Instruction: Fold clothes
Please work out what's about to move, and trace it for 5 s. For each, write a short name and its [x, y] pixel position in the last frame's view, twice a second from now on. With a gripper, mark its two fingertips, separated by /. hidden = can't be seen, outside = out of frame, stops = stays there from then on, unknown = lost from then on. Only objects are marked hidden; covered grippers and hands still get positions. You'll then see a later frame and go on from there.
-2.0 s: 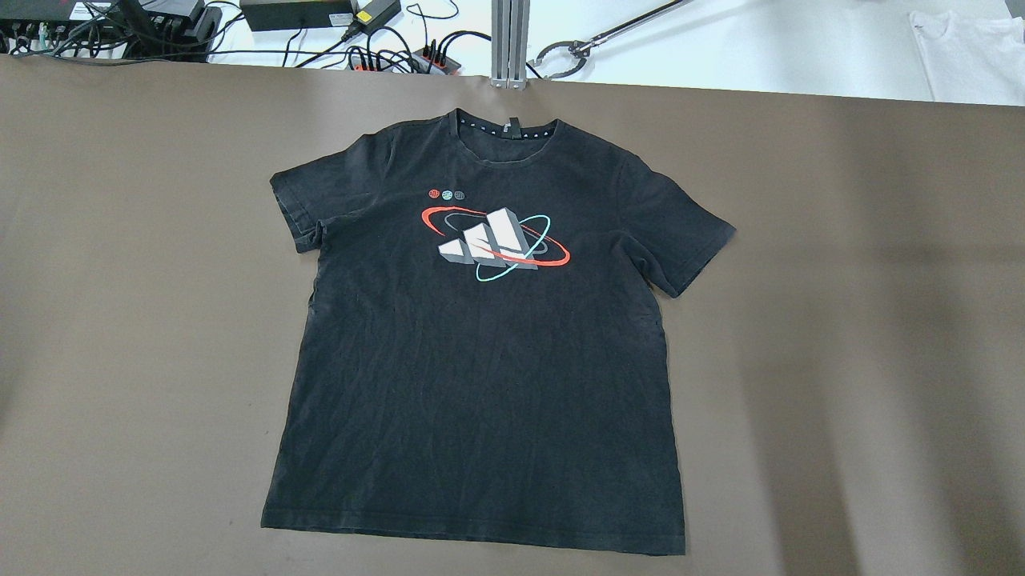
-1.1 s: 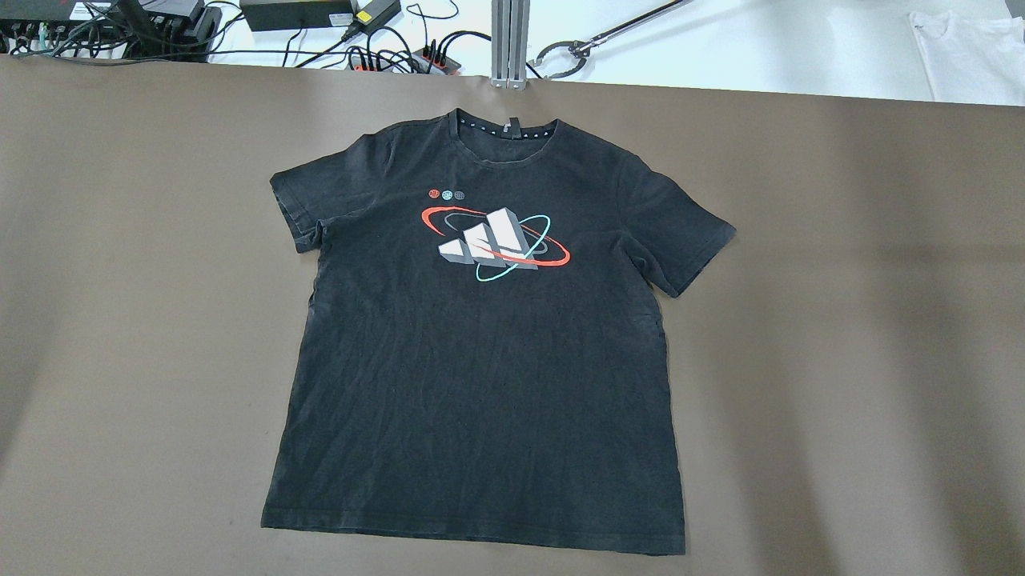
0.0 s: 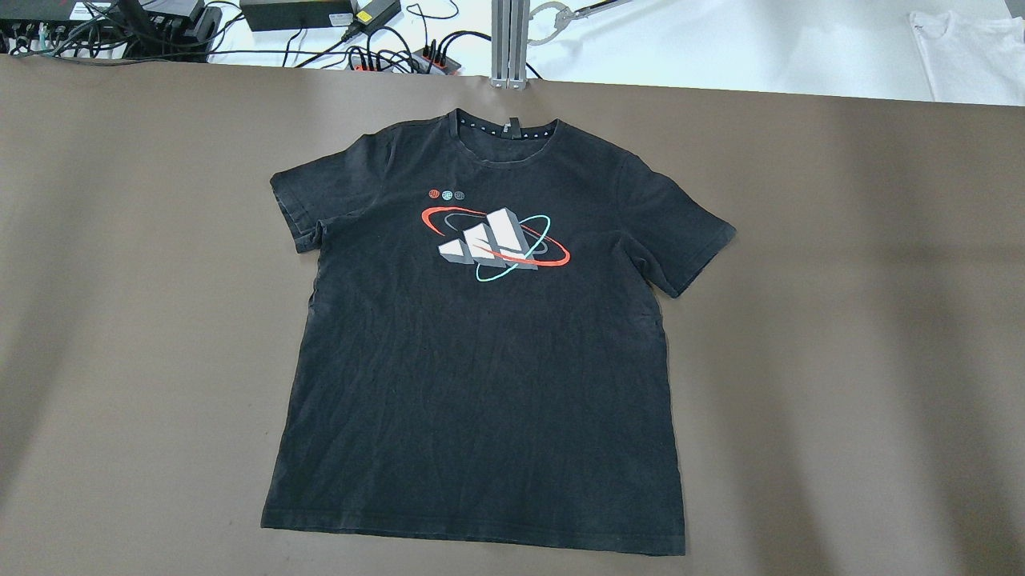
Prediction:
metal reacher claw tool: [577, 14] [577, 13] [577, 13] [577, 15] [577, 16] [577, 16] [580, 22] [586, 36] stops
robot's left gripper: outside outside [89, 127]/[138, 154] [232, 157]/[277, 172] [265, 177]/[308, 190] [279, 188]/[304, 196] [269, 179]/[293, 186] [269, 181]/[285, 186] [276, 182]/[276, 182] [300, 162]/[301, 162] [386, 168]/[387, 168]
robot's right gripper: outside [966, 226]/outside [835, 230]/[895, 214] [800, 236]/[857, 223] [794, 241]/[850, 227] [789, 245]/[845, 231] [786, 248]/[842, 234] stops

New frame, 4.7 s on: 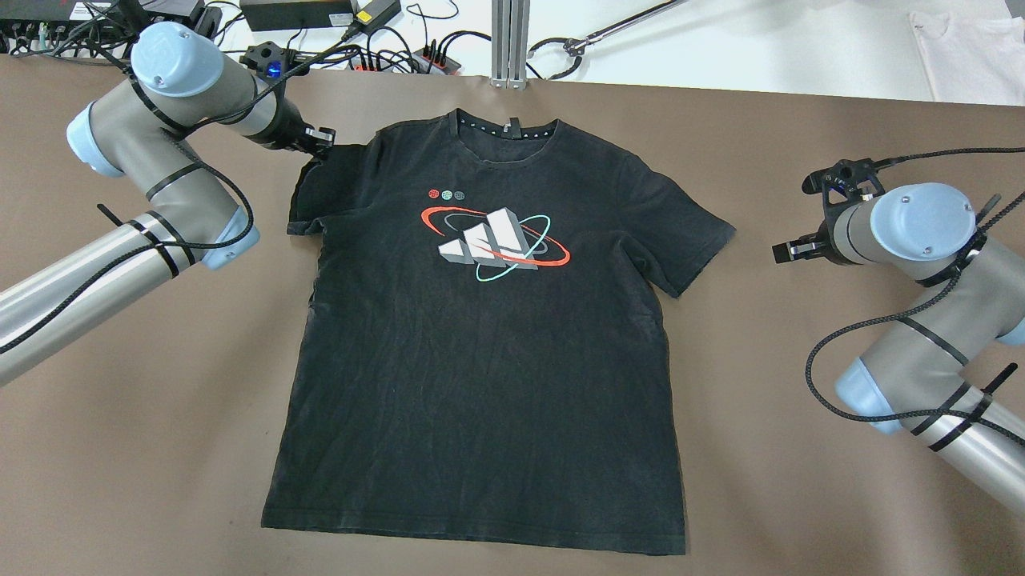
metal reacher claw tool: [588, 38] [597, 37] [598, 37] [601, 35] [601, 35] [601, 35] [601, 35] [602, 35] [606, 32] stops
robot's left gripper: [325, 157]/[326, 157] [416, 178]/[417, 178] [450, 198]/[451, 198] [441, 197]/[458, 195] [429, 194]/[479, 189] [427, 196]/[478, 190] [426, 196]/[477, 191] [426, 196]/[478, 190] [426, 194]/[478, 189] [392, 175]/[443, 172] [361, 166]/[411, 165]
robot's right gripper: [786, 249]/[842, 236] [782, 253]/[838, 240] [781, 255]/[836, 242] [779, 258]/[834, 244] [749, 240]/[803, 233] [710, 217]/[757, 217] [715, 218]/[746, 218] [719, 222]/[737, 222] [721, 217]/[721, 217] [675, 191]/[675, 191] [576, 186]/[577, 186]

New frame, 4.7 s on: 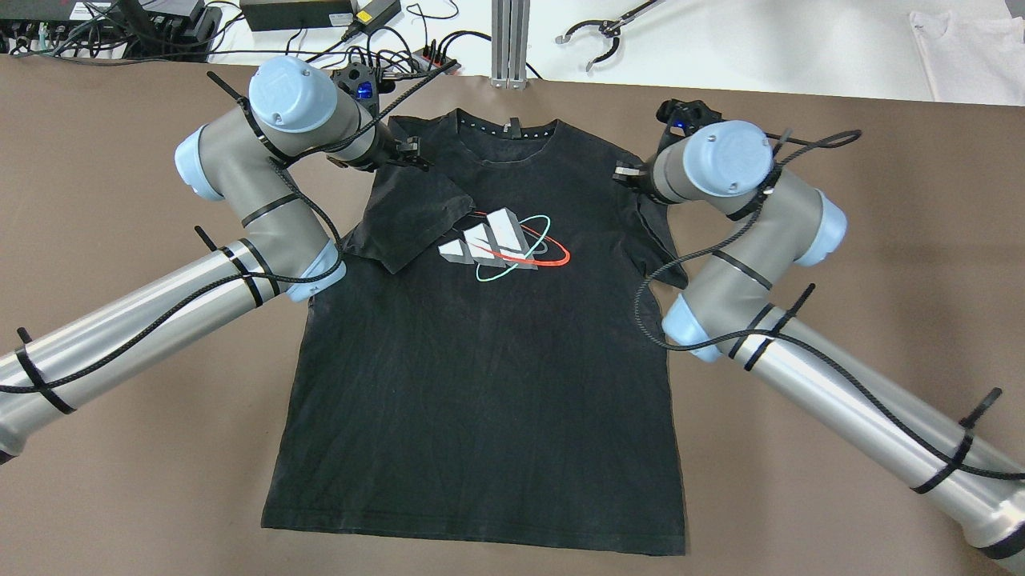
robot's left gripper: [372, 169]/[423, 168] [360, 165]/[410, 165] [359, 164]/[409, 164] [362, 162]/[413, 161] [358, 183]/[409, 179] [313, 287]/[366, 283] [251, 395]/[306, 392] [234, 493]/[292, 496] [236, 523]/[288, 529] [246, 524]/[283, 529] [251, 524]/[282, 529]
robot's right gripper: [634, 187]/[635, 187] [560, 188]/[561, 188] [545, 186]/[545, 187] [527, 191]/[547, 196] [544, 227]/[598, 235] [592, 334]/[650, 342] [638, 438]/[699, 446] [658, 510]/[722, 514] stops

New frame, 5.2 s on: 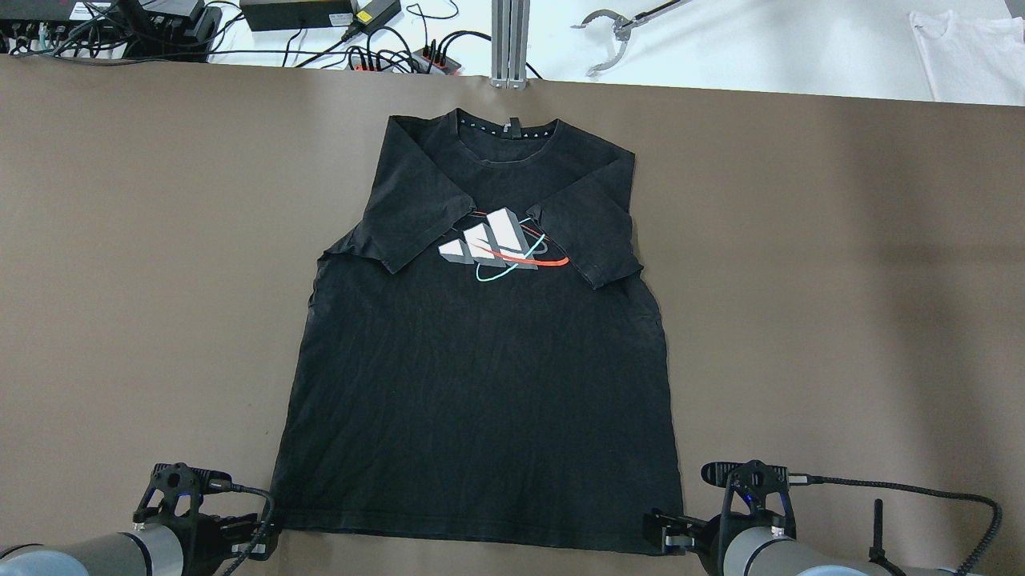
black t-shirt: [485, 342] [485, 342] [485, 342] [485, 342] [485, 342] [485, 342] [485, 342] [485, 342] [486, 332] [489, 312] [485, 338]
robot's left gripper: [252, 525]/[281, 529] [268, 527]/[269, 527] [270, 527]/[271, 527] [271, 527]/[273, 527] [271, 527]/[272, 527] [271, 527]/[272, 527] [270, 527]/[272, 527] [275, 523]/[276, 523] [263, 466]/[264, 466] [279, 369]/[281, 369] [246, 425]/[248, 425]
robot's right gripper: [658, 517]/[722, 521] [658, 517]/[722, 521] [660, 524]/[723, 527] [663, 533]/[719, 537] [664, 540]/[713, 543] [666, 547]/[707, 549] [683, 548]/[686, 549] [677, 545]/[678, 545] [671, 496]/[672, 496] [675, 416]/[675, 416] [688, 501]/[688, 501]

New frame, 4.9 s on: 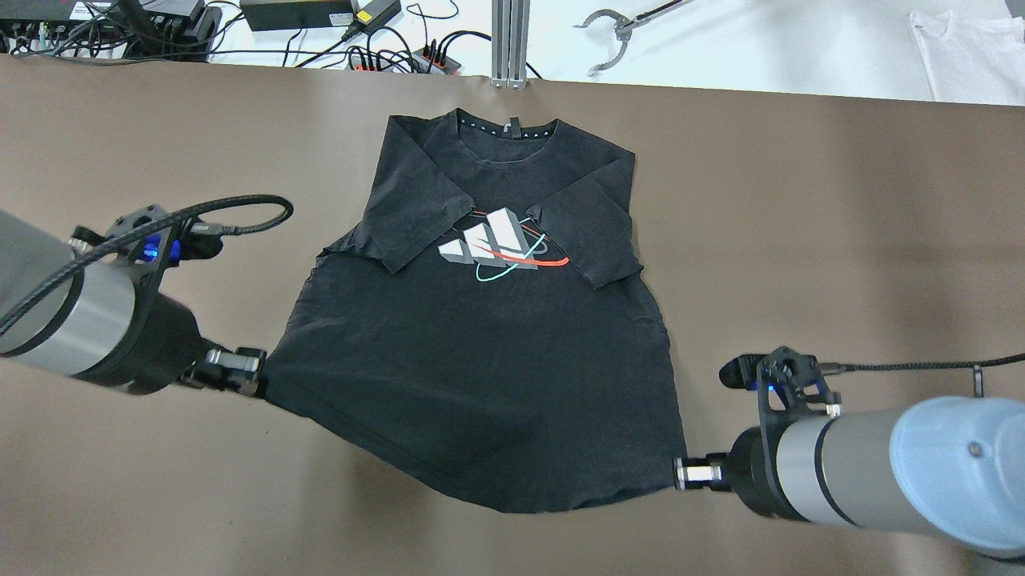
black t-shirt: [489, 320] [468, 432] [468, 435] [462, 404] [460, 393] [457, 384] [454, 377] stops
robot's left gripper: [260, 392]/[262, 392] outside [214, 526]/[216, 526] [240, 353]/[242, 352] [249, 298]/[251, 298] [269, 276]/[271, 276] [292, 264]/[294, 264] [254, 265]/[286, 270] [201, 327]/[258, 339] [193, 408]/[245, 426] [211, 433]/[256, 449]
robot's right gripper: [684, 468]/[685, 468] outside outside [694, 441]/[695, 441] [690, 380]/[691, 380] [672, 345]/[672, 345] [667, 330]/[668, 330] [647, 318]/[679, 322] [632, 325]/[688, 329] stops

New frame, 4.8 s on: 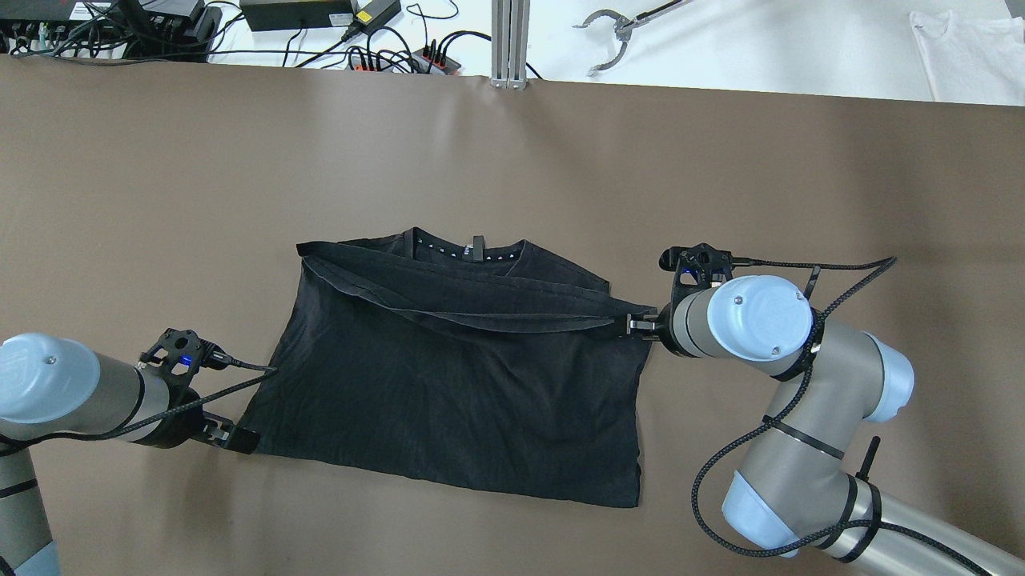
black t-shirt: [450, 371] [450, 371] [450, 371] [449, 371] [448, 370] [446, 349] [444, 318] [450, 300] [458, 288] stops
robot's left gripper: [205, 428]/[252, 446] [225, 433]/[262, 447] [230, 434]/[264, 447] [242, 442]/[260, 448] [253, 438]/[256, 438] [236, 359]/[239, 360] [280, 220]/[283, 220] [363, 147]/[366, 148] [362, 128]/[369, 130] [288, 101]/[332, 116] [270, 107]/[320, 124]
robot's right gripper: [628, 330]/[684, 334] [628, 332]/[683, 336] [628, 334]/[683, 338] [628, 335]/[683, 338] [627, 335]/[683, 338] [627, 335]/[683, 338] [627, 335]/[683, 339] [625, 335]/[681, 339] [622, 335]/[678, 340] [597, 346]/[651, 358] [544, 361]/[593, 380]

